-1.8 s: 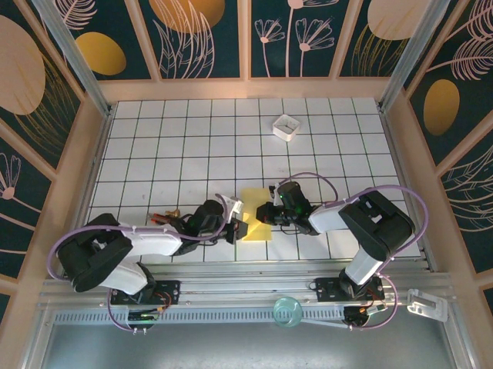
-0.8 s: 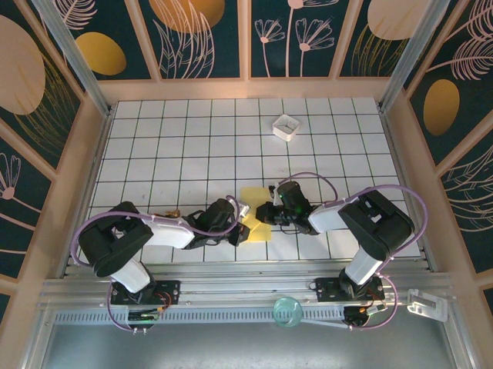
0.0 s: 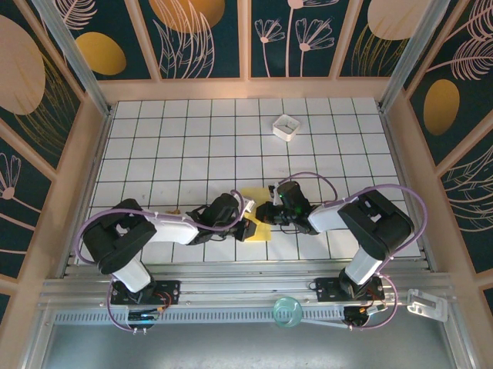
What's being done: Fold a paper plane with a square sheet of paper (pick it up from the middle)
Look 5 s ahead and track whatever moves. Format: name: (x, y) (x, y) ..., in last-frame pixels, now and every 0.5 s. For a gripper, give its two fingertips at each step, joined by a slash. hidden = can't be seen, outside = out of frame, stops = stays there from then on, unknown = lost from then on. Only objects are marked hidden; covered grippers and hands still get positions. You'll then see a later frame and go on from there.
robot's left gripper: (256, 228)/(256, 228) (252, 231)/(252, 231) (249, 233)/(249, 233) (243, 239)/(243, 239) (245, 238)/(245, 238) (249, 234)/(249, 234) (245, 235)/(245, 235) stops
robot's right gripper: (256, 214)/(256, 214) (256, 214)/(256, 214) (256, 214)/(256, 214) (256, 214)/(256, 214) (256, 214)/(256, 214) (256, 214)/(256, 214) (256, 214)/(256, 214) (254, 209)/(255, 210) (253, 224)/(253, 224) stops

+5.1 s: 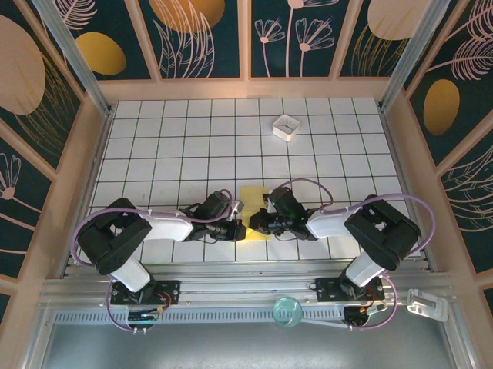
robot's left gripper: (244, 235)/(245, 235) (244, 235)/(245, 235) (244, 235)/(244, 235) (244, 235)/(244, 236) (244, 236)/(244, 236) (244, 235)/(245, 235) (243, 213)/(249, 213) (244, 206)/(245, 206) stops
robot's right gripper: (249, 225)/(249, 225) (249, 230)/(249, 230) (249, 231)/(249, 231) (253, 226)/(253, 226) (260, 218)/(260, 218) (273, 207)/(273, 207) (274, 201)/(276, 202) (268, 217)/(273, 219) (263, 227)/(269, 230) (260, 226)/(265, 229) (262, 223)/(264, 224)

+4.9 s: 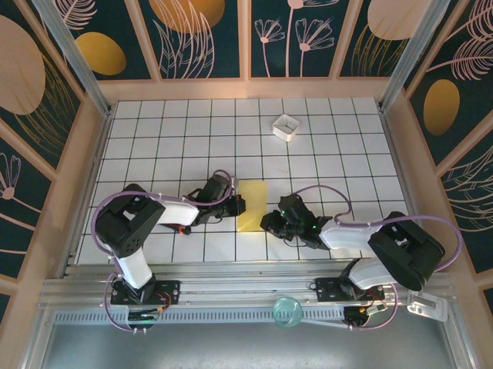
robot's left gripper: (244, 207)/(244, 207) (243, 206)/(246, 206) (231, 180)/(240, 178) (213, 182)/(223, 179) (223, 191)/(231, 188) (237, 191)/(242, 188) (245, 196)/(251, 193) (244, 200)/(249, 198) stops
robot's right gripper: (262, 224)/(265, 225) (265, 222)/(265, 222) (278, 202)/(278, 202) (267, 215)/(267, 215) (250, 226)/(250, 226) (248, 229)/(248, 228) (248, 229)/(249, 228) (249, 229)/(251, 228) (250, 229)/(253, 228) (251, 229)/(255, 227) (249, 226)/(250, 225)

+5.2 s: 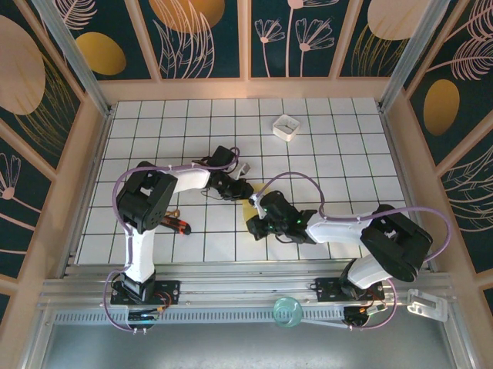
robot's left gripper: (249, 199)/(253, 198) (250, 198)/(254, 198) (250, 198)/(254, 198) (250, 197)/(256, 197) (252, 192)/(259, 191) (258, 197)/(263, 196) stops
robot's right gripper: (248, 224)/(249, 224) (250, 222)/(251, 222) (256, 217)/(256, 217) (260, 222)/(260, 222) (259, 223)/(259, 223) (258, 222)/(258, 222) (258, 216)/(258, 216) (262, 214)/(262, 214) (265, 211)/(265, 211) stops

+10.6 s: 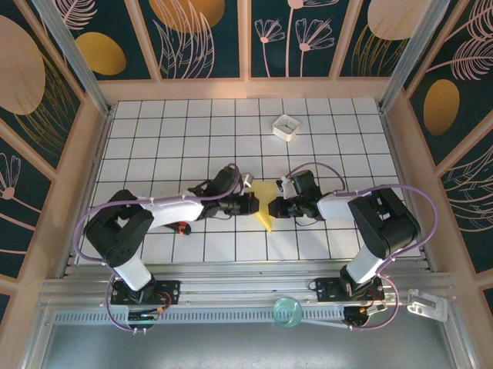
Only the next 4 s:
robot's left gripper: (259, 206)/(259, 206) (272, 224)/(273, 224) (269, 229)/(270, 229) (271, 230)/(271, 230) (271, 230)/(271, 230) (270, 231)/(270, 231) (269, 231)/(270, 231) (269, 230)/(270, 230) (268, 221)/(270, 221)

